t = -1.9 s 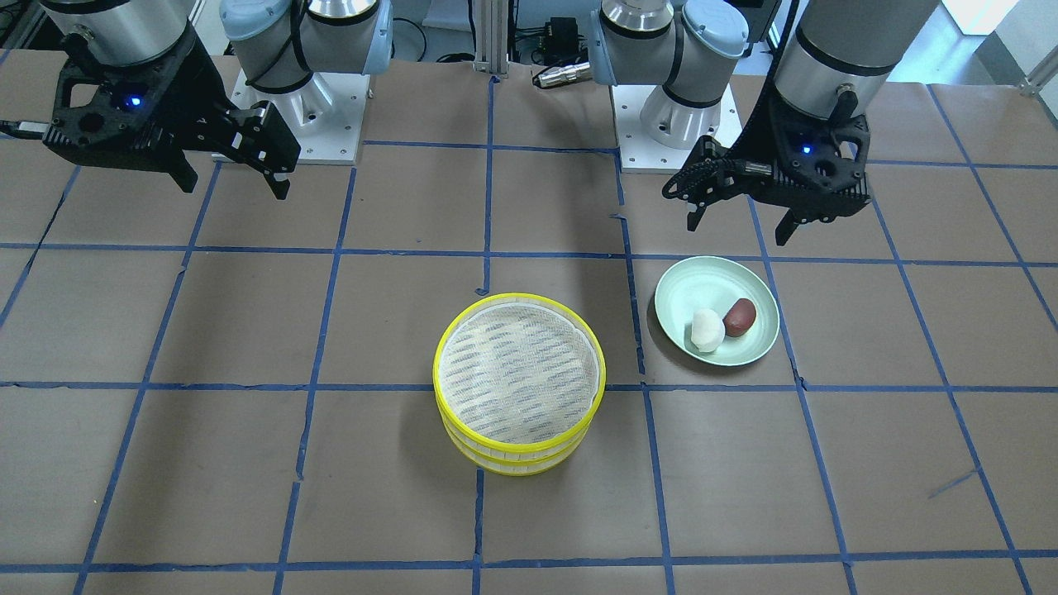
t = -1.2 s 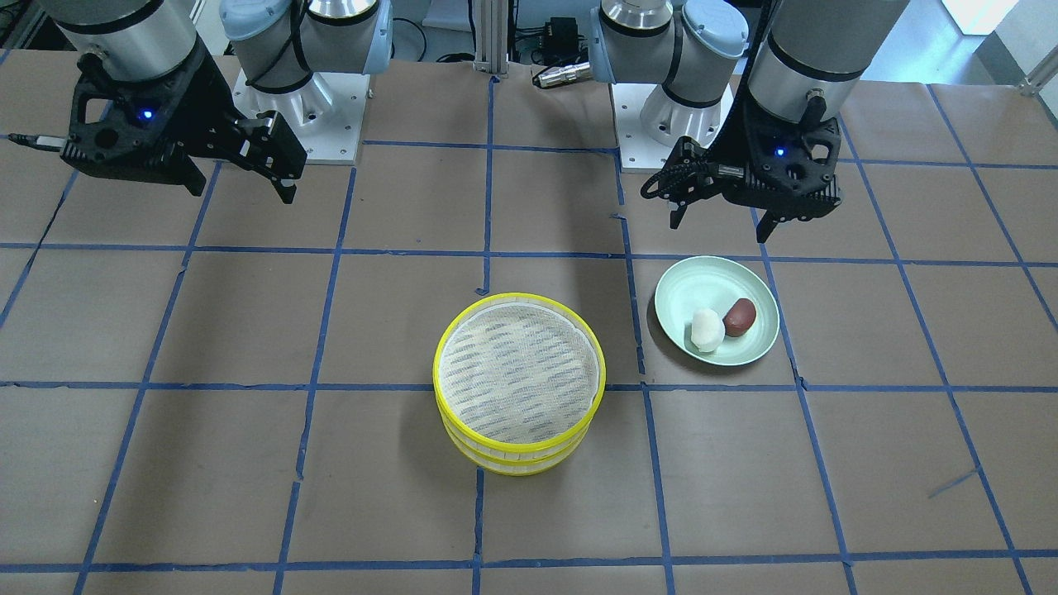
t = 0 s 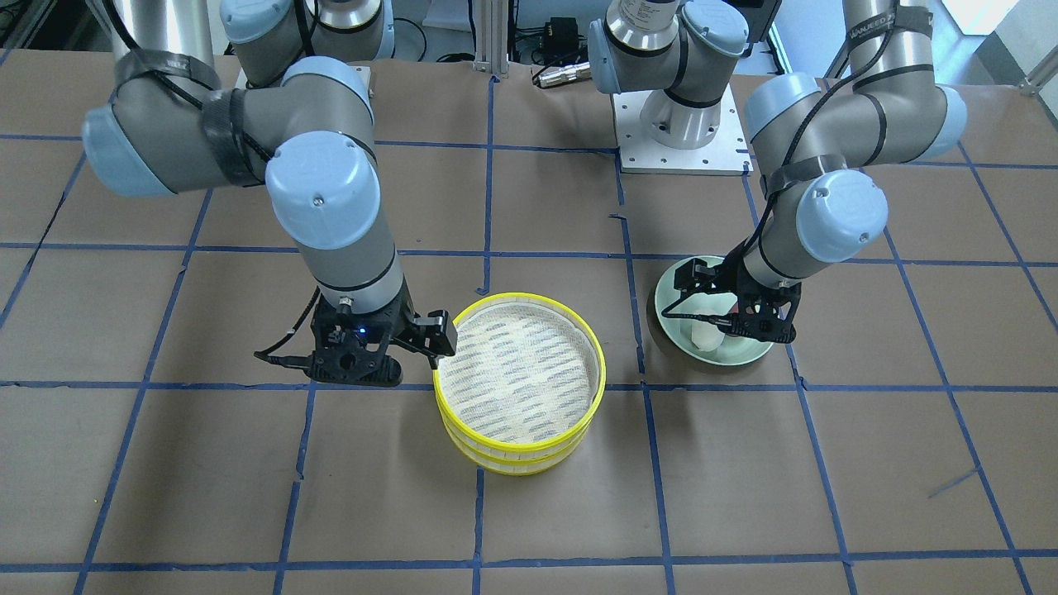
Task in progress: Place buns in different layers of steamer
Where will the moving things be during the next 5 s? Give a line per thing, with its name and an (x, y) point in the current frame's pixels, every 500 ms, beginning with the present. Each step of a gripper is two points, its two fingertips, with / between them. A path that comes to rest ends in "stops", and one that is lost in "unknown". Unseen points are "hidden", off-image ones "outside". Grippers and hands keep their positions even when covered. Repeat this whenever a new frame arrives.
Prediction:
yellow steamer layer with cloth liner: (519, 377) (518, 377) (515, 376) (512, 375) (433, 361) (333, 341) (304, 330) (298, 327) (403, 359) (483, 383) (498, 383)
white bun: (706, 331) (710, 331) (718, 331) (727, 332) (675, 347) (602, 367) (536, 387) (481, 403) hidden hidden hidden
robot's left gripper: (743, 301)/(686, 291) (736, 328)/(683, 319) (718, 326)/(700, 323) (734, 323)/(730, 323) (692, 319)/(689, 318) (601, 355)/(598, 354) (555, 378)/(523, 376) (589, 375)/(523, 370) (720, 356)/(659, 345) (767, 321)/(713, 308) (770, 315)/(718, 303)
robot's right gripper: (430, 357)/(360, 352) (453, 373)/(393, 368) (444, 370)/(417, 367) (430, 367)/(424, 366) (384, 349)/(378, 348) (237, 326)/(230, 326) (180, 311)/(173, 311) (198, 310)/(191, 309) (310, 334)/(303, 333) (412, 361)/(406, 359) (430, 361)/(424, 359)

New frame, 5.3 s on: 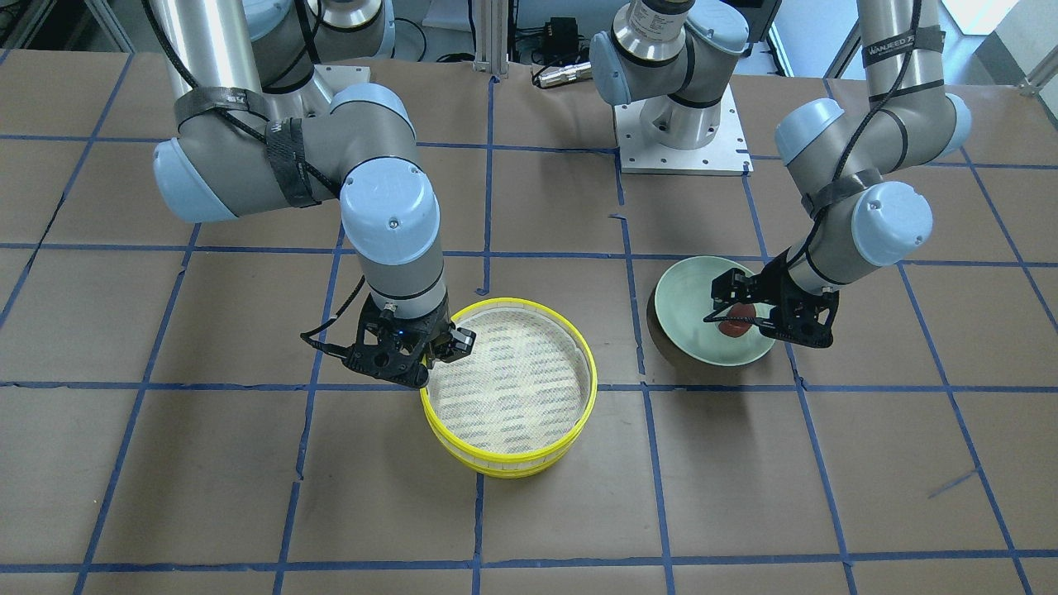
reddish-brown bun: (739, 316) (761, 310) (784, 304) (796, 297) (779, 287) (766, 280) (759, 279) (756, 278) (756, 278) (756, 278) (727, 283)
robot's left gripper: (766, 313)/(716, 302) (742, 310)/(722, 306) (760, 316)/(755, 315) (809, 278)/(804, 277) (791, 267)/(786, 266) (770, 265)/(764, 263) (764, 263)/(758, 261) (763, 262)/(758, 260) (764, 262)/(758, 260) (763, 262)/(758, 260) (746, 263)/(741, 262)

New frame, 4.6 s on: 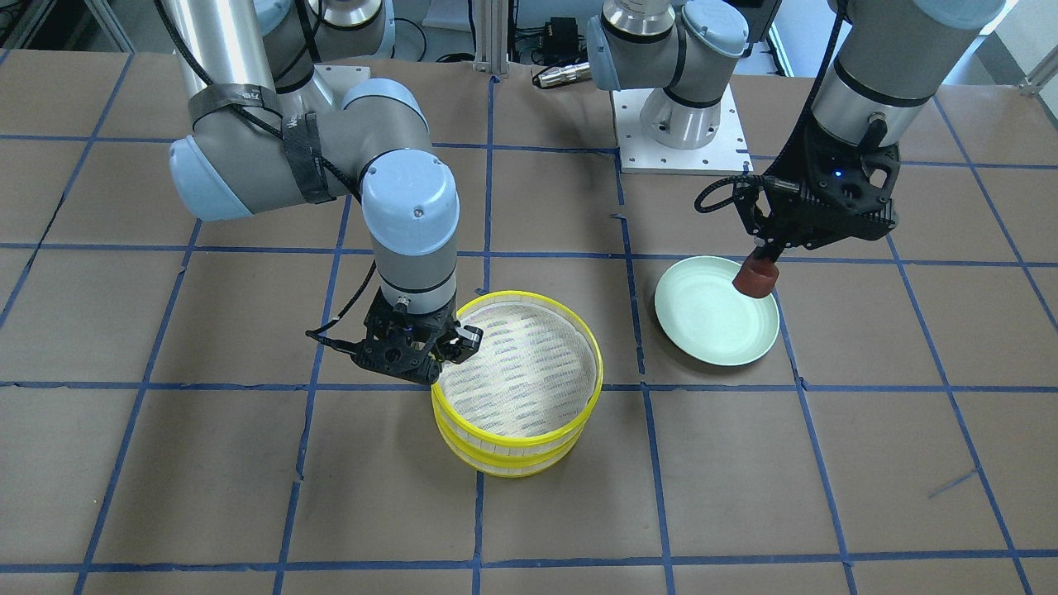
yellow steamer layer with cloth liner: (517, 375) (512, 376) (506, 377) (493, 379) (483, 380) stops
yellow slatted steamer layer: (512, 395) (507, 396) (502, 397) (491, 399) (483, 400) stops
reddish-brown bun: (756, 278) (716, 285) (681, 293) (697, 293) (704, 294) (665, 304) (608, 320) (505, 354) (470, 364) (494, 345) (517, 329)
robot's left gripper: (762, 262)/(757, 260) (731, 266)/(726, 265) (688, 276)/(683, 275) (701, 275)/(696, 274) (720, 277)/(715, 276) (678, 285)/(673, 284) (543, 346)/(538, 344) (511, 367)/(477, 354) (532, 367)/(460, 340) (534, 366)/(461, 339) (631, 314)/(555, 290)
robot's right gripper: (436, 366)/(412, 360) (432, 372)/(408, 366) (431, 380)/(407, 374) (402, 389)/(377, 384) (326, 342)/(295, 336) (271, 234)/(231, 228) (271, 158)/(178, 162) (276, 175)/(186, 183) stops

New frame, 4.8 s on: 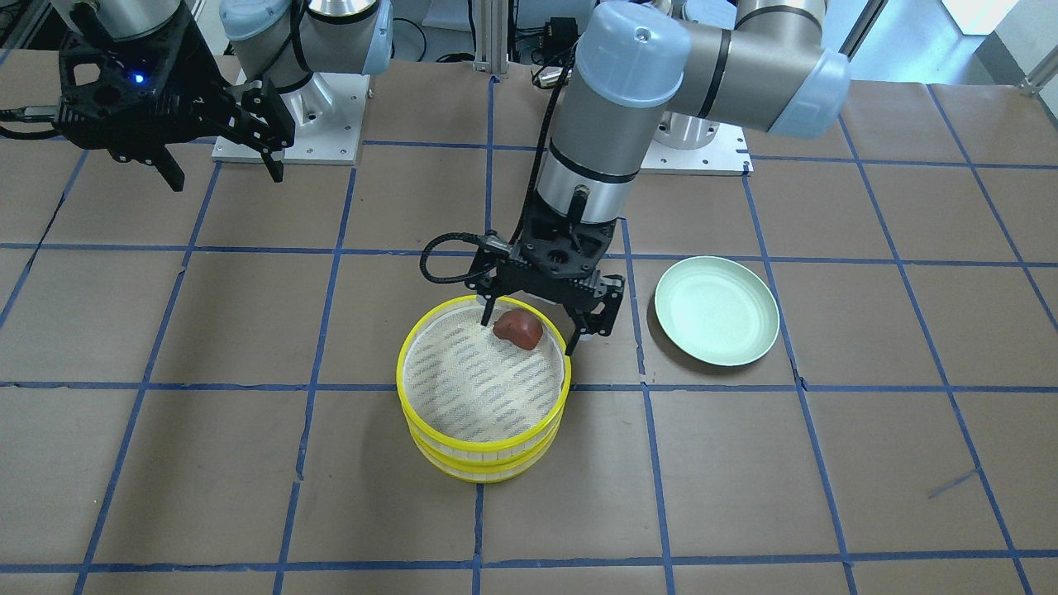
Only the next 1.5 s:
robot's left gripper: (566, 350)/(490, 323) (734, 251)/(659, 240) (786, 223)/(713, 220) (779, 235)/(706, 231)

